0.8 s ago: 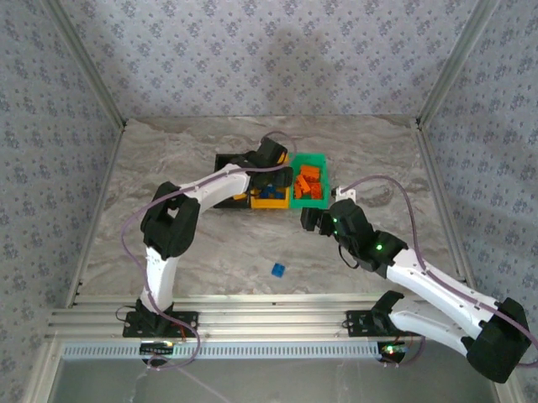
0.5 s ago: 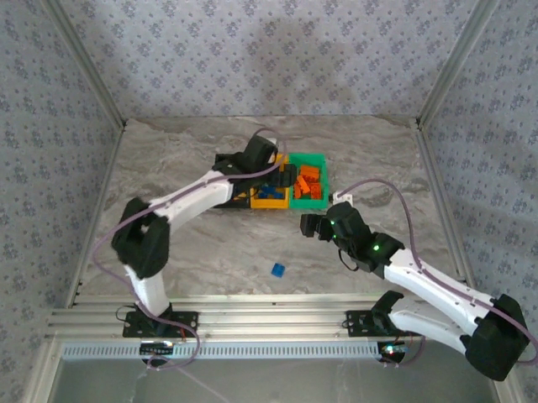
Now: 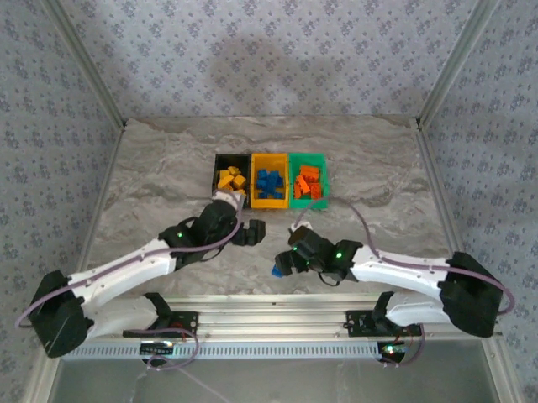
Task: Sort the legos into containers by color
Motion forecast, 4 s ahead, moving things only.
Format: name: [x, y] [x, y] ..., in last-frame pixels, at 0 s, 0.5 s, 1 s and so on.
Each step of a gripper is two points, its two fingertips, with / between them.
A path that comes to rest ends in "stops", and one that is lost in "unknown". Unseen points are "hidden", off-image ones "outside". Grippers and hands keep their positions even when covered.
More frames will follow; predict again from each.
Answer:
blue lego brick: [278, 269] hidden hidden hidden [268, 188] [267, 191] stops
robot's left gripper: [233, 221]/[261, 224] [202, 238]/[231, 236] [198, 238]/[227, 235] [199, 239]/[228, 235] [198, 239]/[227, 235] [178, 218]/[210, 210] [131, 195]/[162, 185] [151, 195]/[181, 193] [151, 198]/[180, 195]
robot's right gripper: [282, 259]/[310, 249] [268, 274]/[289, 261] [272, 274]/[284, 265] [274, 250]/[283, 245] [267, 176]/[277, 174] [262, 167]/[291, 163] [303, 182]/[334, 184] [364, 185]/[396, 195] [378, 196]/[408, 205]

